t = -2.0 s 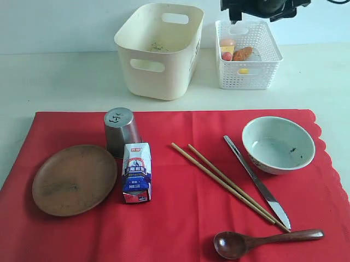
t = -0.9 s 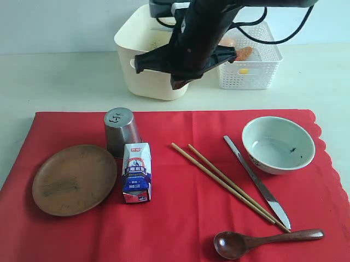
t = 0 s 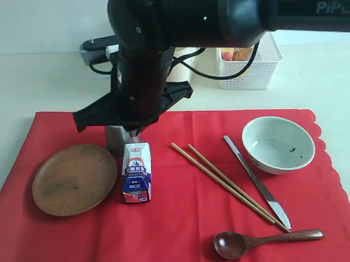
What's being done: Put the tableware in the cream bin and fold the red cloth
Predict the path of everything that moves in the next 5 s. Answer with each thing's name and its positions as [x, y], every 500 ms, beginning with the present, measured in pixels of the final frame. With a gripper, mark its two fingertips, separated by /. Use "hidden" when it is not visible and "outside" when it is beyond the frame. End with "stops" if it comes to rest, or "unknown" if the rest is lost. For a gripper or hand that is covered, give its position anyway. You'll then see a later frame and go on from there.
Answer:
blue and white milk carton: [137, 173] [140, 173] [144, 172] [154, 161] [191, 107] [227, 53] [245, 37] [247, 45] [244, 50] [248, 52] [250, 53]
robot's right gripper: [131, 131]/[131, 131] [130, 169]/[162, 155] [121, 164]/[159, 153] [133, 166]/[160, 157] [145, 118]/[175, 108] [216, 29]/[245, 28] [241, 17]/[265, 18] [231, 23]/[253, 22] [225, 24]/[255, 22] [275, 0]/outside outside

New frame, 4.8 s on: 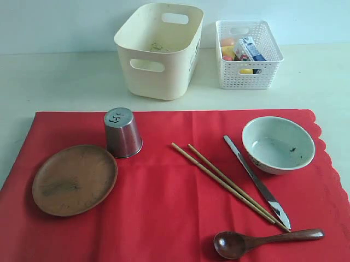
pair of wooden chopsticks: [230, 185] [230, 185] [230, 185] [230, 185] [230, 185] [230, 186] [217, 148] [206, 65] [192, 7] [177, 8] [166, 19]
robot's right gripper: outside [300, 71]/[301, 71] [231, 164]/[233, 163] [200, 187]/[220, 167] [203, 185]/[221, 167] [209, 180]/[215, 176] [200, 141]/[206, 137] [178, 46]/[186, 43] outside outside outside

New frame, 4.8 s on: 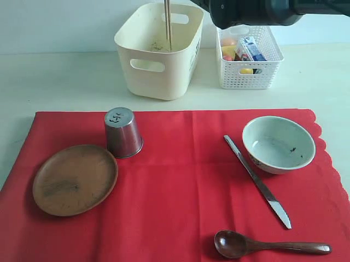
pair of wooden chopsticks: [167, 8] [164, 36] [160, 64] stops
dark wooden spoon: [265, 246] [265, 246] [265, 246] [265, 246] [265, 246] [265, 246] [247, 201] [219, 128] [190, 54] hidden hidden
robot's right gripper: outside outside outside [243, 84]/[243, 84] [257, 218]/[262, 212] [269, 254]/[283, 222] [284, 254]/[286, 246] [262, 219]/[265, 212] [185, 76]/[190, 71] [161, 2]/outside [159, 10]/[165, 8]

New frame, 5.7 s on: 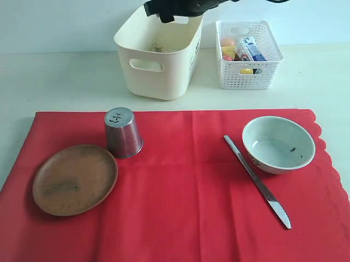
steel table knife: [258, 183] [258, 183] [258, 183] [258, 183] [258, 183] [258, 183] [256, 183] [254, 187] [253, 189] stops
white ceramic bowl: [278, 145] [278, 145] [278, 145] [278, 145] [278, 145] [278, 142] [278, 136] [278, 135] stops
robot's right gripper: [157, 12]/[188, 3] [201, 31]/[206, 30] [236, 73]/[236, 73] [260, 150]/[261, 150] [245, 178]/[247, 178] [244, 181]/[268, 176] [231, 179]/[254, 174] [242, 180]/[248, 178] [241, 168]/[242, 168] [233, 163]/[234, 163] [225, 171]/[248, 165]

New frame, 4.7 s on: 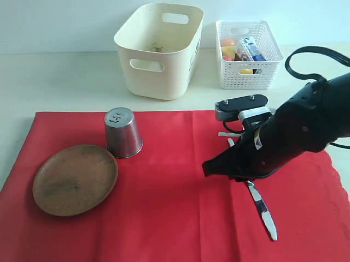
steel table knife: [253, 189] [253, 189] [258, 190] [230, 131] [203, 73] [176, 14] [169, 35] [162, 55] [157, 67] stops
robot's right gripper: [227, 174]/[240, 171] [230, 173]/[252, 166] [240, 171]/[246, 170] [218, 126]/[224, 125] [159, 47]/[165, 46] outside outside outside outside [248, 2]/[248, 2] [283, 49]/[284, 49]

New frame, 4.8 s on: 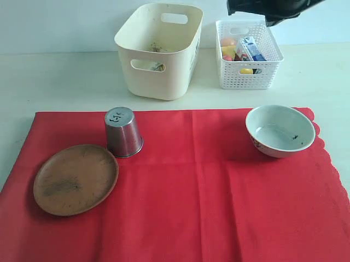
white ceramic bowl: [281, 131] [281, 131] [281, 131] [281, 131] [281, 131] [264, 69] [236, 18] [177, 13] [171, 17] [170, 27] [167, 50]
robot's right gripper: [267, 21]/[267, 21] [303, 75]/[303, 75] [315, 125]/[315, 125] [307, 118]/[328, 122] [284, 130]/[307, 134] [286, 114]/[289, 115] [257, 17]/[259, 18] [190, 14]/[192, 15] [188, 17]/[190, 17] [183, 15]/[196, 18] [171, 12]/[190, 17]

